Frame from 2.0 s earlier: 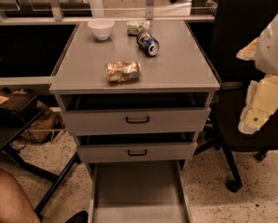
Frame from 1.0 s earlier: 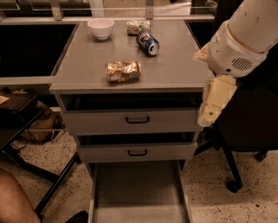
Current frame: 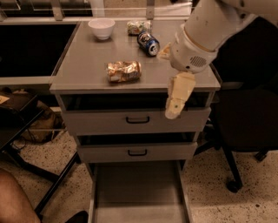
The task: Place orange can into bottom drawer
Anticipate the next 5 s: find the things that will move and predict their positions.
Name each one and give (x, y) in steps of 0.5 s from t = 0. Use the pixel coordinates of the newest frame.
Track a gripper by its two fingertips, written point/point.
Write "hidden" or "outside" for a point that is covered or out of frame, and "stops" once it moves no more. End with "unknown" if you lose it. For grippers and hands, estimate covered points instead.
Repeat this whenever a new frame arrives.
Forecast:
robot gripper: (170, 117)/(158, 57) (148, 105)/(133, 46) (139, 100)/(123, 42) (132, 98)/(113, 42) (123, 94)/(101, 43) (119, 90)/(99, 44) (121, 87)/(103, 42) (124, 88)/(108, 45) (124, 86)/(110, 48) (121, 82)/(112, 55) (121, 80)/(114, 61)

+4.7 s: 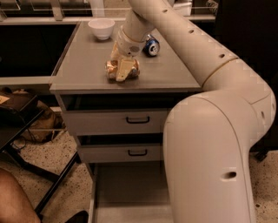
orange can: (122, 70) (125, 71) (133, 78) (144, 87) (147, 90) (147, 98) (148, 122) (146, 142) (152, 155) (158, 170) (159, 178)
robot gripper: (120, 80)/(113, 60) (122, 80)/(115, 61) (129, 87)/(122, 68) (139, 96)/(132, 76) (141, 100)/(134, 79) (141, 107)/(135, 88) (140, 130)/(137, 112) (138, 150)/(136, 132) (144, 162)/(143, 145) (151, 176)/(150, 160) (151, 183)/(151, 168)

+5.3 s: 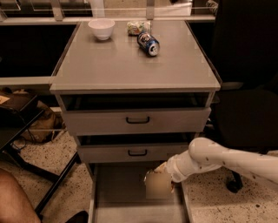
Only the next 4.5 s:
orange can: (159, 183) (155, 194) (152, 203) (151, 204) (149, 206) (145, 207) stops
robot gripper: (152, 188)/(152, 173) (148, 198)/(148, 185) (146, 208)/(145, 194) (145, 209)/(145, 195) (143, 211)/(143, 197) (139, 211)/(140, 198) stops

